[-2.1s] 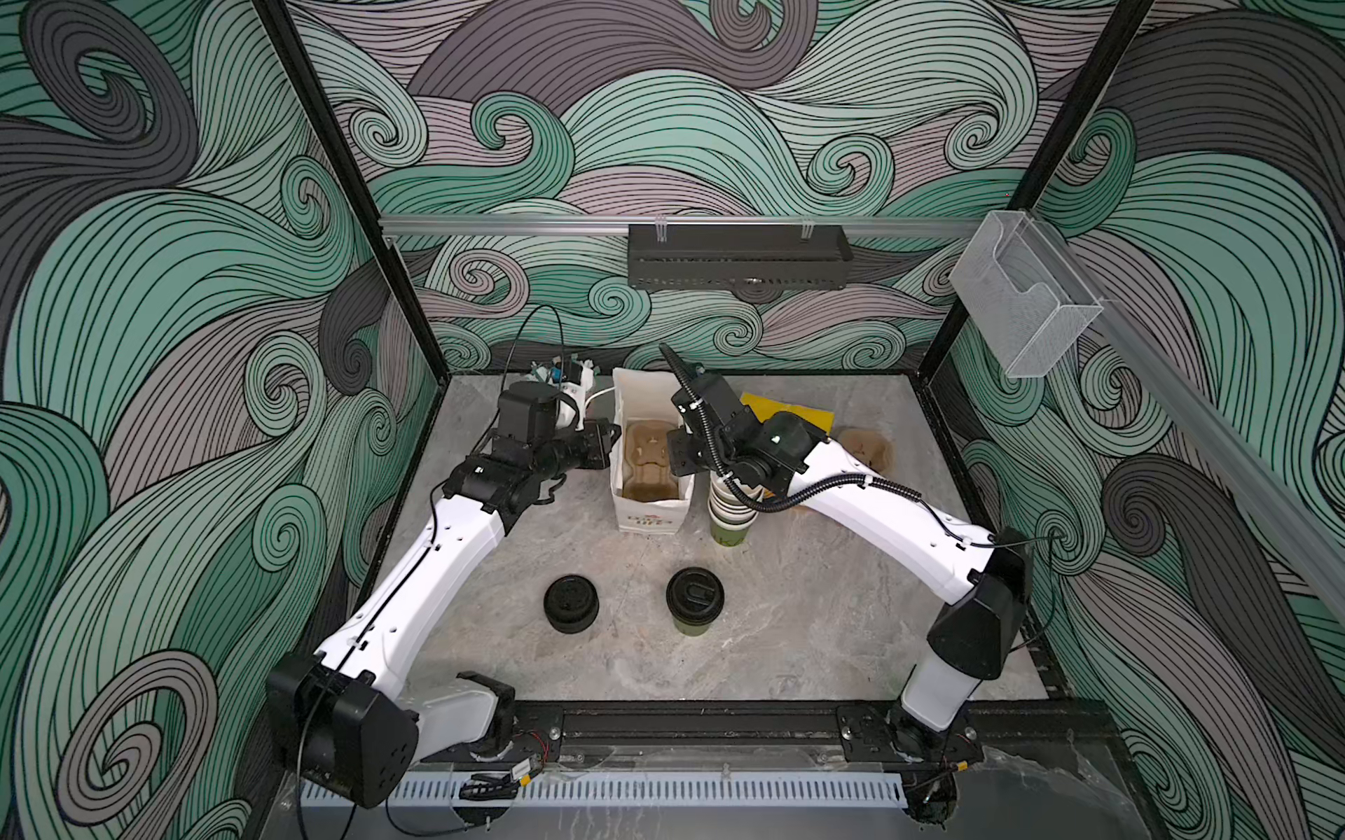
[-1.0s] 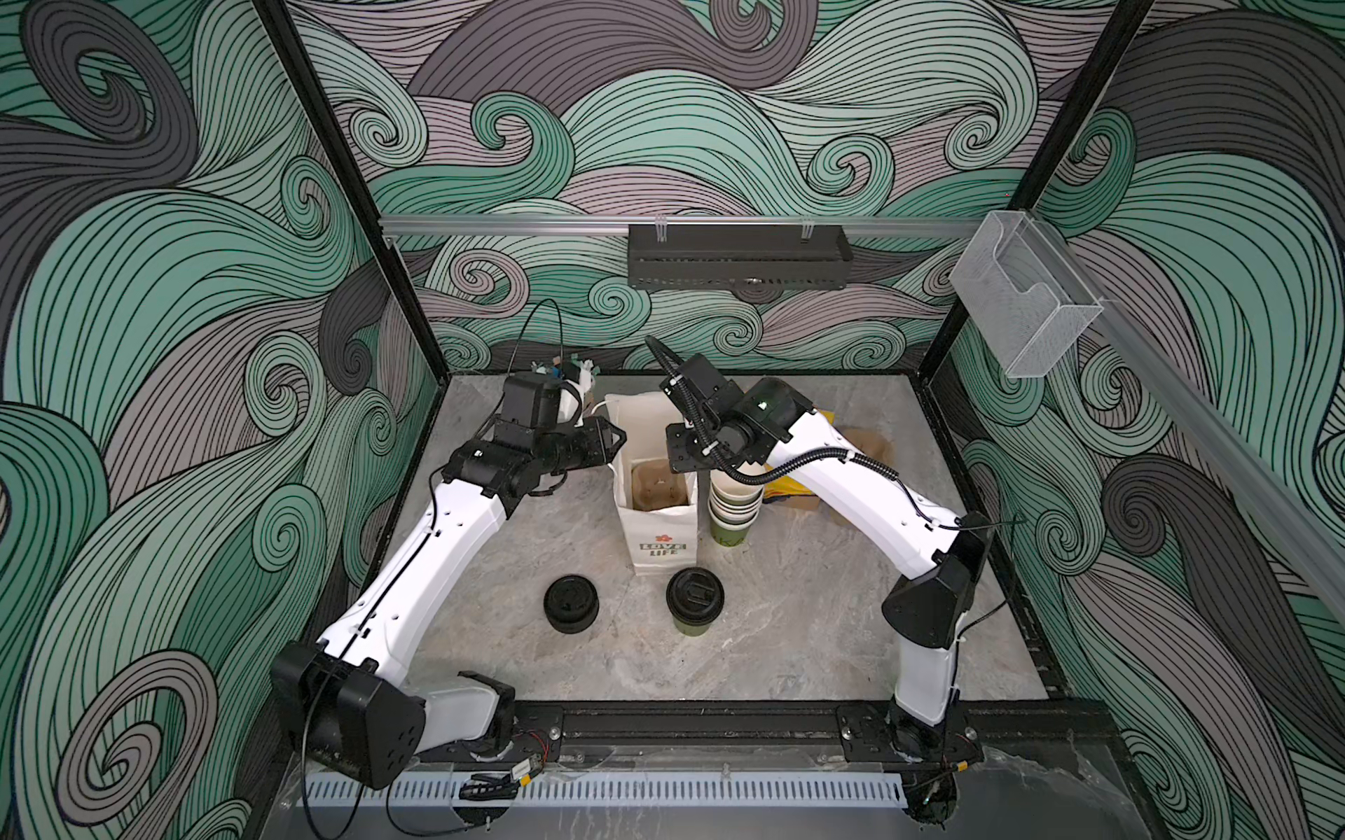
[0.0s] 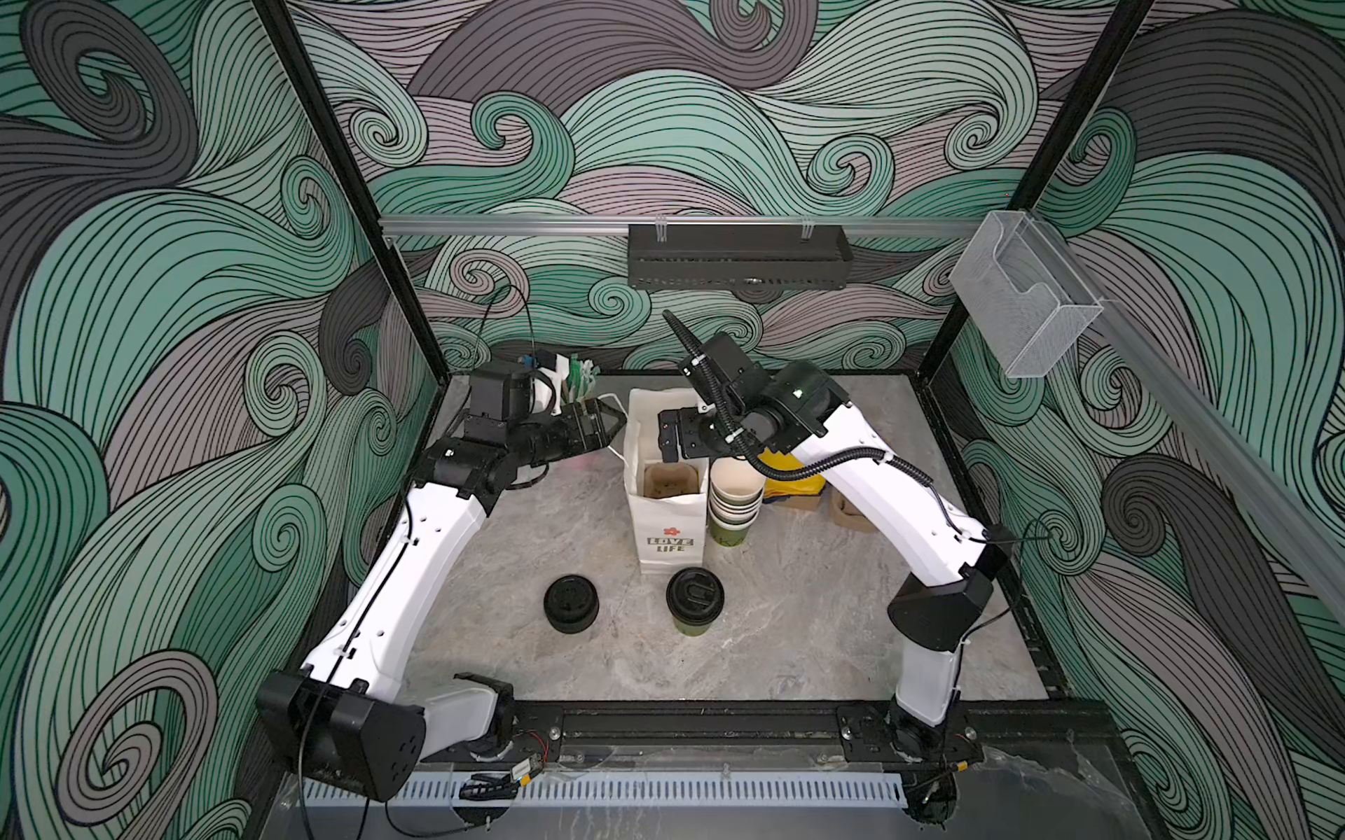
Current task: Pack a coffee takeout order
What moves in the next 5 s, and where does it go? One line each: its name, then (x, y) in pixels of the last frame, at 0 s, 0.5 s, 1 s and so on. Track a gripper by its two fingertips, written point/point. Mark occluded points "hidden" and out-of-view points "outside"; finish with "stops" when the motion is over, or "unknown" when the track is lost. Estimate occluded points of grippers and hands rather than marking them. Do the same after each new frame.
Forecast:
robot's left gripper: (591, 429)/(625, 418) (599, 424)/(612, 419) (603, 422)/(604, 421) (587, 427)/(607, 417) (574, 426)/(605, 409) (587, 417)/(608, 405) (598, 417)/(600, 417) (581, 435)/(602, 420) (550, 438)/(579, 419) (542, 455)/(571, 436) (540, 459)/(570, 440)
robot's right gripper: (663, 443)/(721, 439) (690, 458)/(737, 455) (699, 474)/(715, 472) (702, 465)/(703, 465) (705, 446)/(706, 446) (690, 446)/(709, 439) (678, 448)/(725, 435) (702, 562)/(752, 537) (686, 600)/(742, 583) (676, 600)/(730, 594) (676, 597)/(725, 594)

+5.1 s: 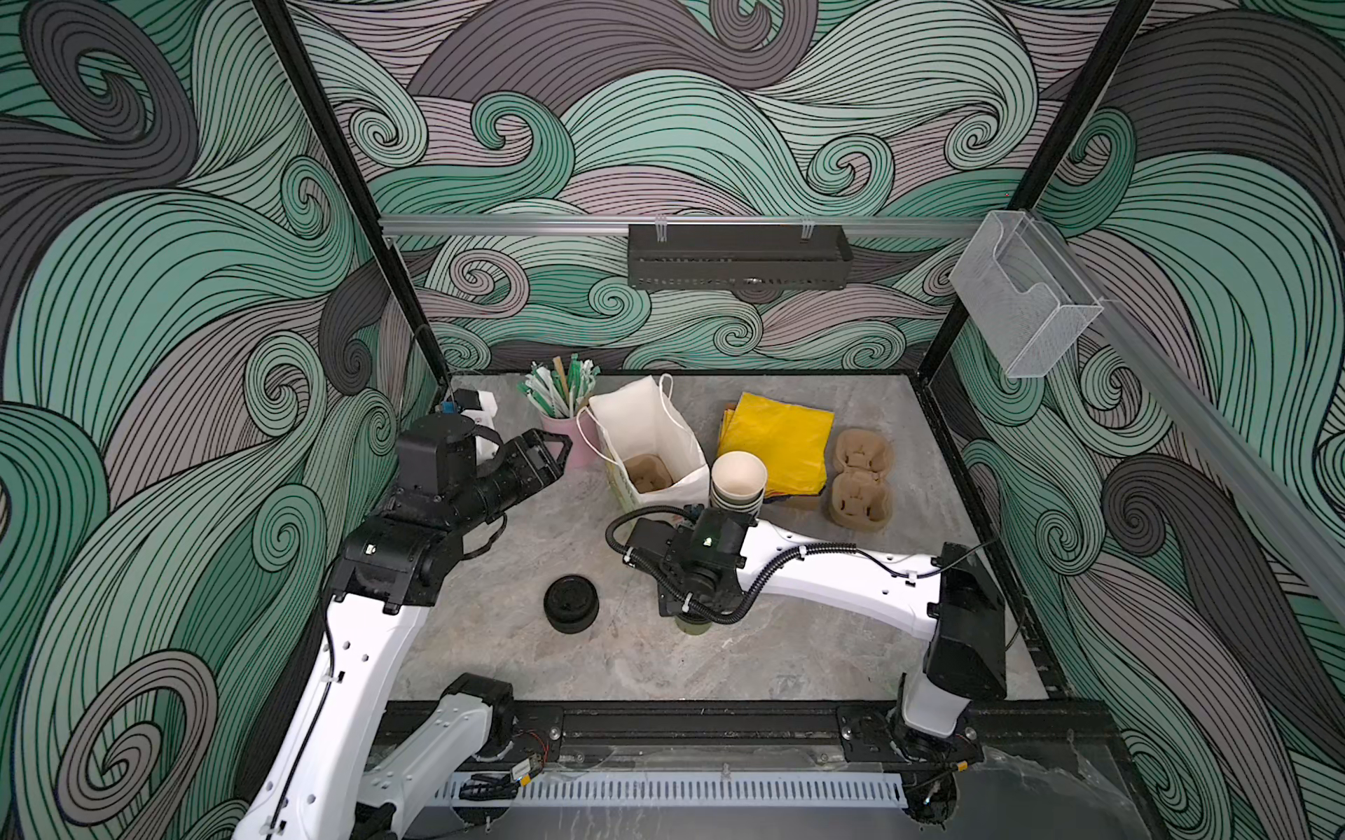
green coffee cup with black lid: (693, 601) (693, 601) (693, 601) (697, 602) (701, 596) (683, 564) (667, 500) (663, 457) (659, 457) (657, 472) (655, 487)
robot's left gripper: (540, 459)/(569, 440) (540, 459)/(569, 440) (540, 459)/(569, 440) (540, 459)/(569, 440) (544, 460)/(572, 439) (549, 459)/(577, 438) (556, 453)/(583, 431) (564, 441)/(591, 419) (569, 438)/(594, 417) (587, 429)/(594, 424) (597, 440)/(598, 439)
robot's right gripper: (675, 598)/(724, 595) (677, 598)/(723, 595) (676, 599)/(722, 596) (679, 599)/(720, 596) (691, 597)/(736, 589) (683, 566)/(726, 549) (669, 493)/(712, 478) (664, 450)/(707, 440) (654, 451)/(695, 442) (646, 469)/(684, 460) (649, 478)/(688, 469)

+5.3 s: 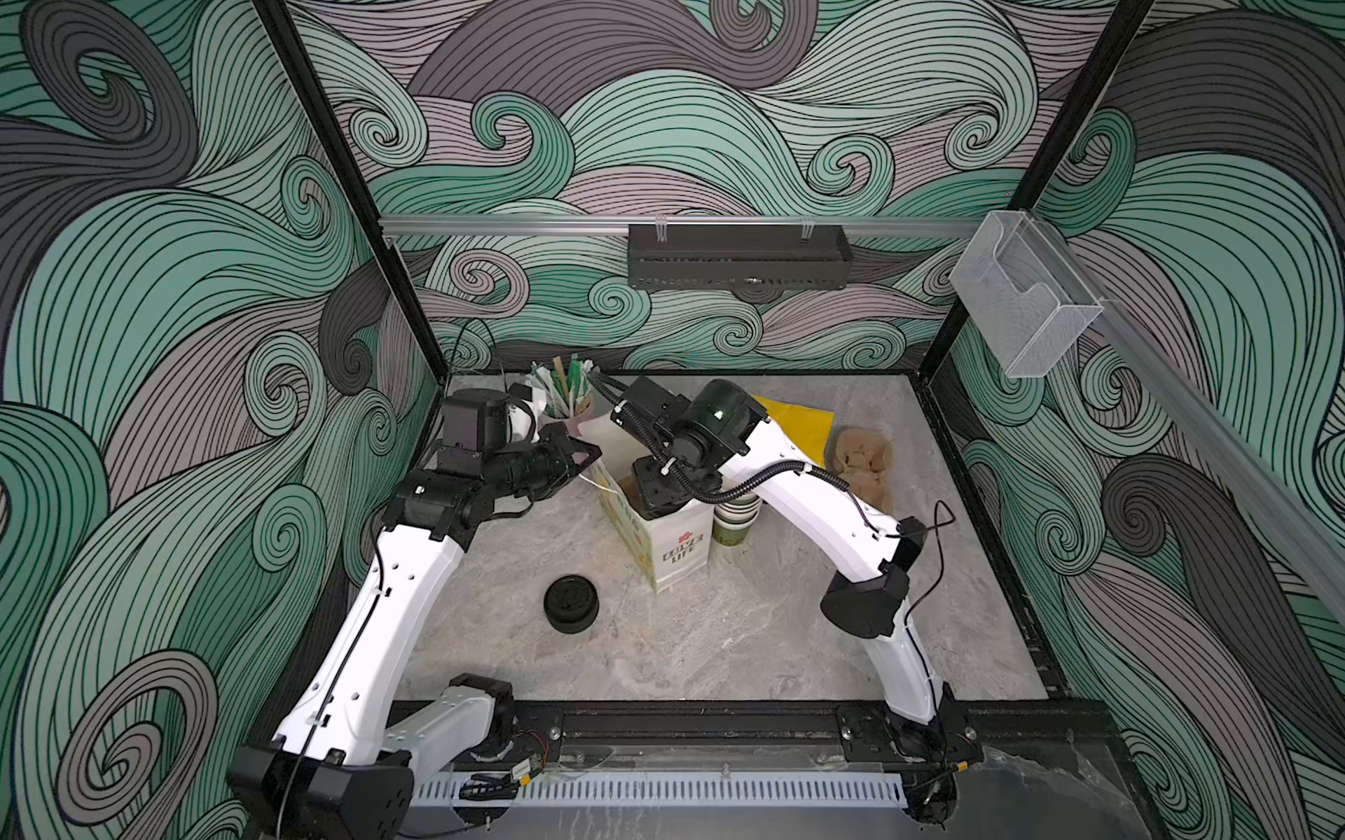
green coffee cup with black lid: (654, 496) (654, 503) (654, 508) hidden hidden hidden hidden (666, 529) stops
robot's right gripper: (648, 498)/(687, 486) (648, 511)/(685, 497) (645, 518)/(681, 503) (648, 523)/(683, 508) stops

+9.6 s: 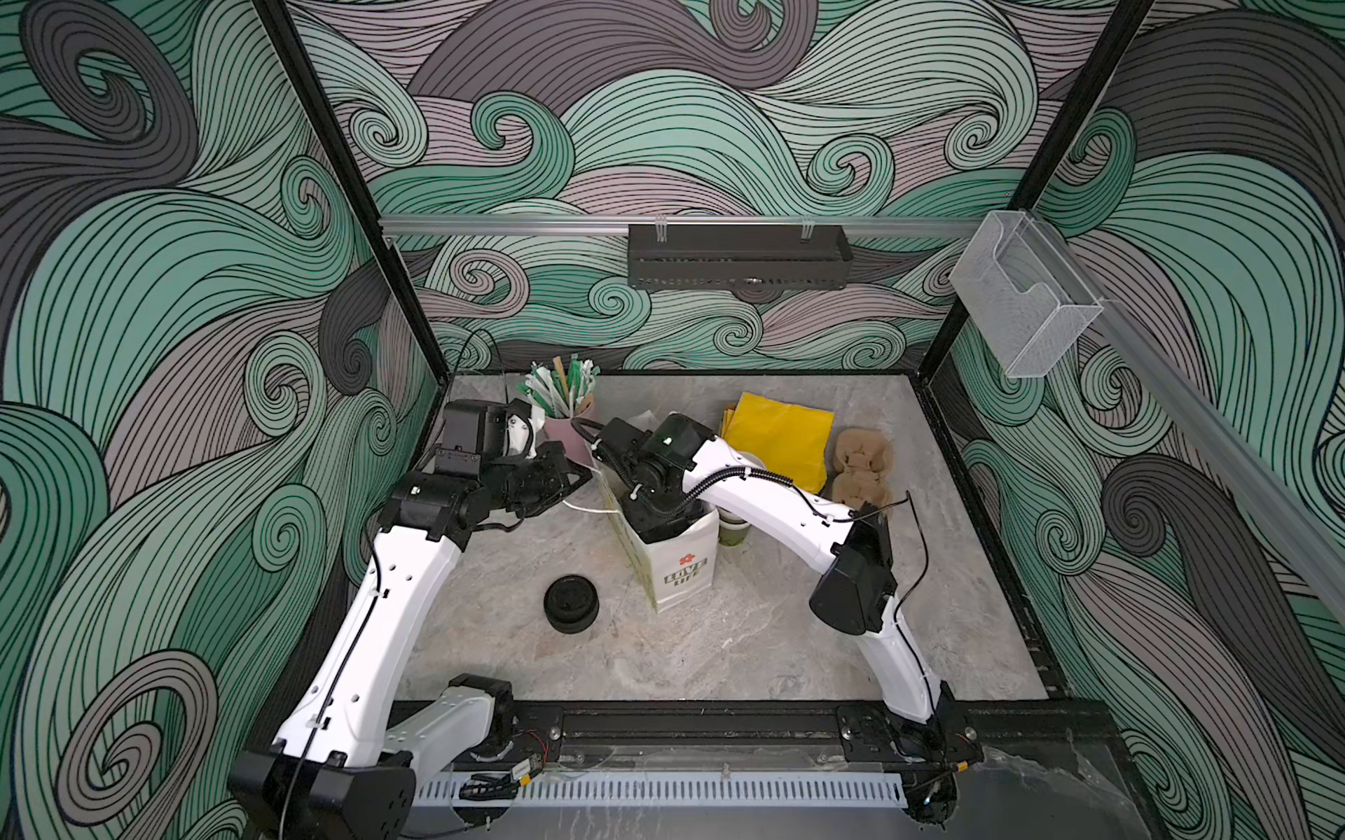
robot's left gripper: (588, 475)/(589, 474) (588, 474)/(589, 473) (588, 474)/(589, 473) (581, 476)/(595, 466) (539, 441)/(574, 422) (522, 404)/(552, 391) (551, 388)/(574, 383) (559, 397)/(578, 394) (564, 395)/(578, 393) (564, 394)/(572, 393) (564, 393)/(567, 393)
robot's right gripper: (642, 529)/(680, 516) (635, 510)/(675, 497) (618, 481)/(652, 471) (618, 461)/(652, 447) (695, 428)/(732, 418) (715, 383)/(749, 385) stops

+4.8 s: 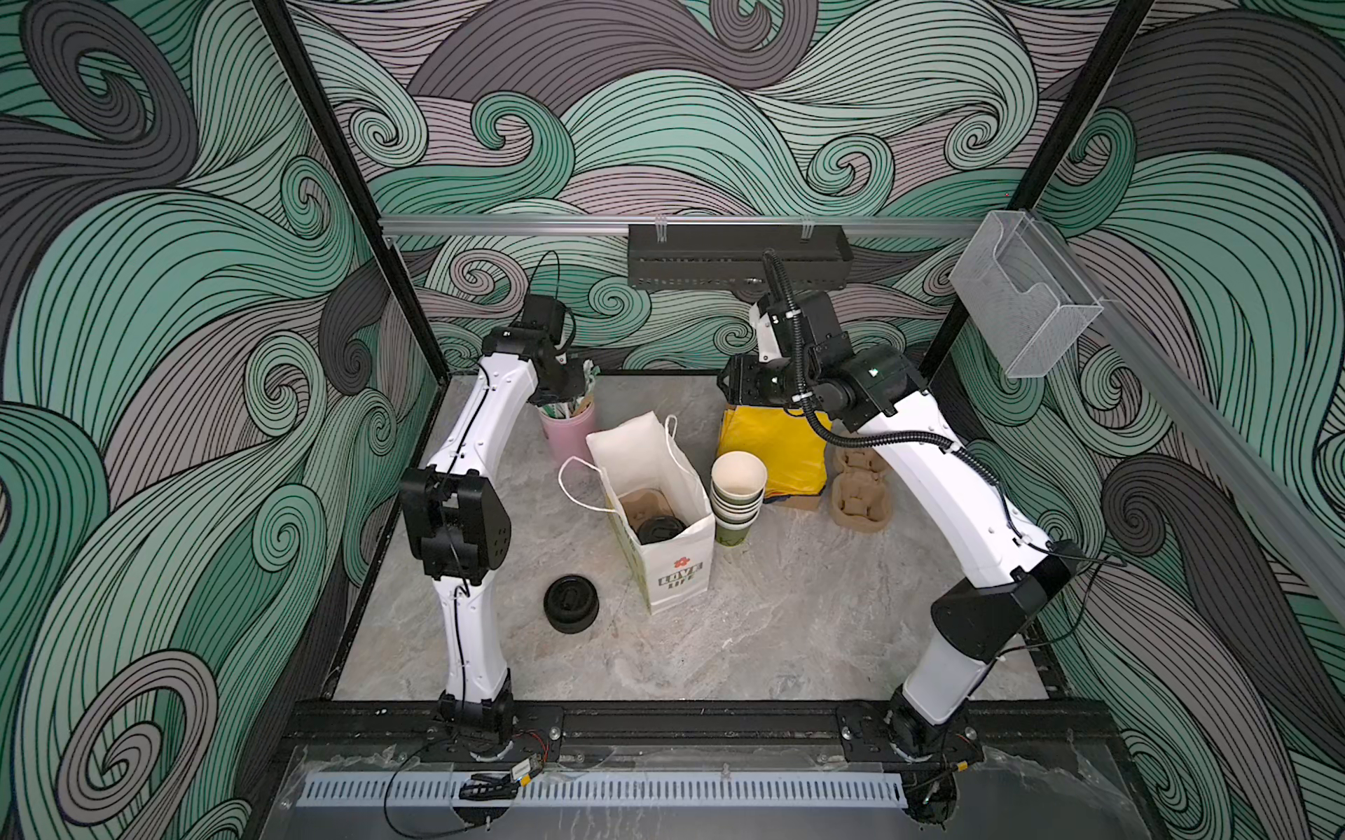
white wrapped straw: (555, 405) (557, 407) (557, 403) (551, 391) (545, 374) (560, 380) (597, 423) (615, 458) (617, 481) (625, 503) (633, 523)
robot's left gripper: (565, 393)/(569, 393) (562, 393)/(564, 393) (551, 371)/(552, 371) (532, 353)/(534, 353) (522, 341)/(524, 341) (514, 334)/(516, 334) (572, 401)/(574, 401) (598, 423)/(600, 423) (591, 444)/(598, 444) (567, 415)/(596, 417) (522, 390)/(552, 383)
robot's right gripper: (720, 380)/(749, 382) (720, 380)/(749, 383) (718, 381)/(747, 383) (718, 384)/(747, 386) (719, 387)/(747, 390) (719, 388)/(747, 392) (719, 396)/(747, 400) (727, 399)/(755, 404) (727, 400)/(756, 406) (729, 404)/(758, 409) (760, 437)/(790, 442)

